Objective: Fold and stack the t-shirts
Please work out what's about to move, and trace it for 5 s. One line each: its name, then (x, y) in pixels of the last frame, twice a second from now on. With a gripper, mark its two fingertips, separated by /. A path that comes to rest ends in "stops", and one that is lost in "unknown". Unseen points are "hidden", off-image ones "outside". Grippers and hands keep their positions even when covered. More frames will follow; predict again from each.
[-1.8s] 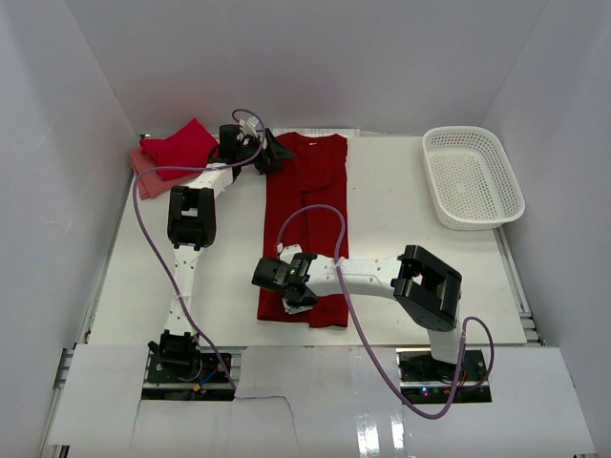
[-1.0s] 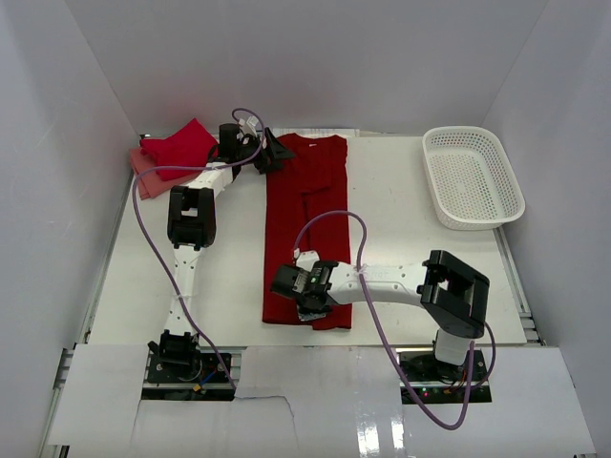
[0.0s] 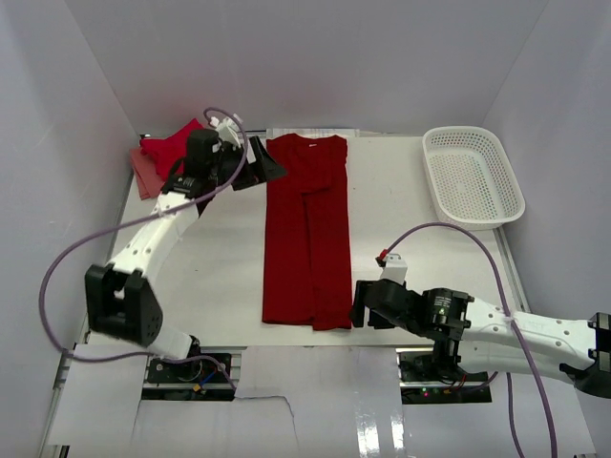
robot's left gripper: (262, 178)/(285, 170) (234, 233)/(261, 230) (238, 266)/(265, 260) (259, 315)/(287, 316) (267, 320)/(296, 319) (250, 321)/(277, 313) (252, 315)/(276, 306) (256, 308)/(278, 300) (267, 313)/(280, 308) (266, 313)/(276, 310) (273, 309)/(273, 309)
robot's right gripper: (349, 313)/(375, 312) (344, 302)/(366, 304) (339, 314)/(354, 317) (340, 317)/(355, 319) (340, 313)/(356, 315) (340, 314)/(356, 315) (339, 315)/(351, 316) (338, 314)/(351, 316) stops

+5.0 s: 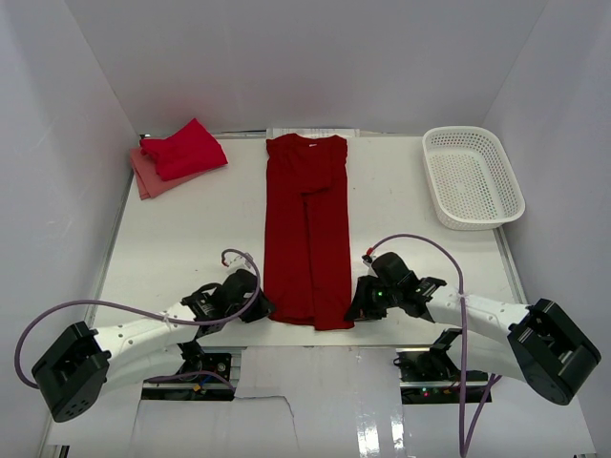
dark red t-shirt: (307, 233) (306, 227) (305, 209) (305, 199) (305, 193) stops
robot's left gripper: (273, 309)/(273, 309) (266, 297)/(266, 297) (270, 266)/(270, 266) (276, 225)/(276, 225) (276, 197)/(276, 197) (277, 186)/(277, 186) (268, 181)/(283, 173) (254, 172)/(278, 159) (248, 246)/(272, 235) (255, 238)/(277, 226) (258, 233)/(279, 222)
robot's right gripper: (346, 317)/(346, 317) (337, 302)/(338, 302) (336, 271)/(337, 271) (338, 227)/(339, 227) (336, 204)/(337, 204) (337, 193)/(338, 193) (331, 174)/(347, 177) (338, 183)/(354, 185) (343, 250)/(360, 254) (333, 238)/(348, 243) (337, 239)/(341, 240)

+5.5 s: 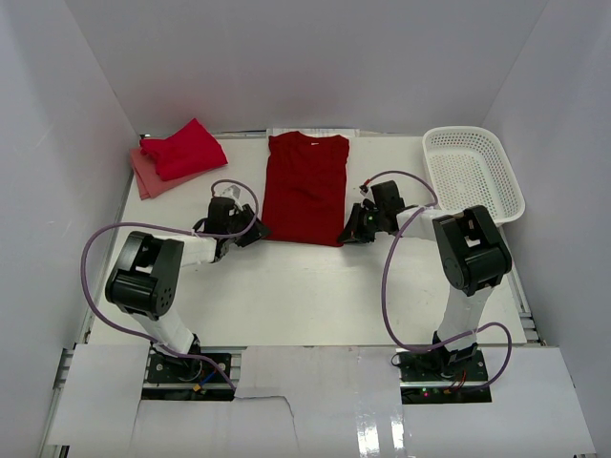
dark red t-shirt: (305, 190) (307, 192) (313, 228) (320, 253) (323, 241) (324, 229) (329, 214) (334, 201) (339, 189) (333, 186) (331, 181)
robot's left gripper: (262, 236)/(271, 232) (272, 236)/(272, 236) (276, 289)/(276, 289) (275, 303)/(275, 303) (286, 255)/(286, 255) (284, 213)/(284, 213) (300, 181)/(300, 181) (310, 162)/(310, 162) (314, 156)/(314, 156) (301, 165)/(317, 154) (286, 155)/(306, 145)
robot's right gripper: (339, 240)/(339, 240) (339, 242)/(340, 242) (351, 296)/(352, 296) (357, 311)/(357, 311) (353, 282)/(354, 282) (363, 240)/(364, 240) (372, 214)/(373, 214) (377, 191)/(378, 191) (385, 176)/(386, 176) (380, 179)/(397, 188) (362, 170)/(381, 176)

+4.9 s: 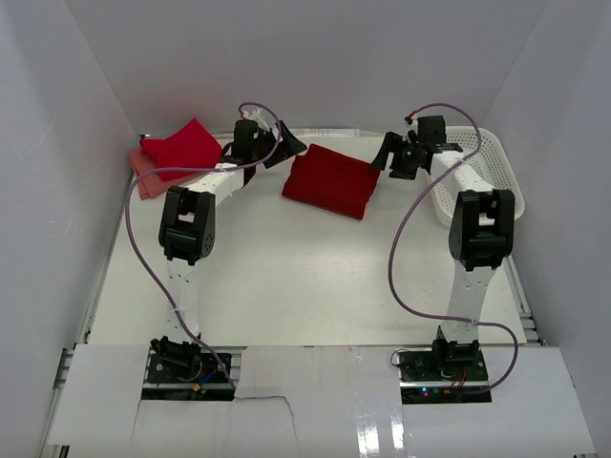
dark red t-shirt: (331, 181) (331, 181) (331, 181) (332, 190) (321, 192) (257, 157) (233, 135) (208, 141) (184, 146) stops
robot's left gripper: (288, 156)/(307, 146) (278, 177)/(300, 169) (287, 170)/(308, 163) (303, 179)/(305, 178) (290, 189)/(290, 189) (233, 135)/(233, 135) (203, 99)/(203, 99) (157, 136)/(157, 136) (137, 135)/(149, 115) (126, 121)/(160, 106) (163, 191)/(196, 186)
robot's right gripper: (370, 168)/(389, 174) (351, 183)/(369, 188) (351, 184)/(370, 189) (353, 177)/(372, 182) (359, 174)/(379, 179) (359, 186)/(379, 191) (359, 189)/(378, 193) (357, 190)/(376, 194) (352, 192)/(370, 195) (343, 199)/(362, 200) (340, 230)/(363, 223)

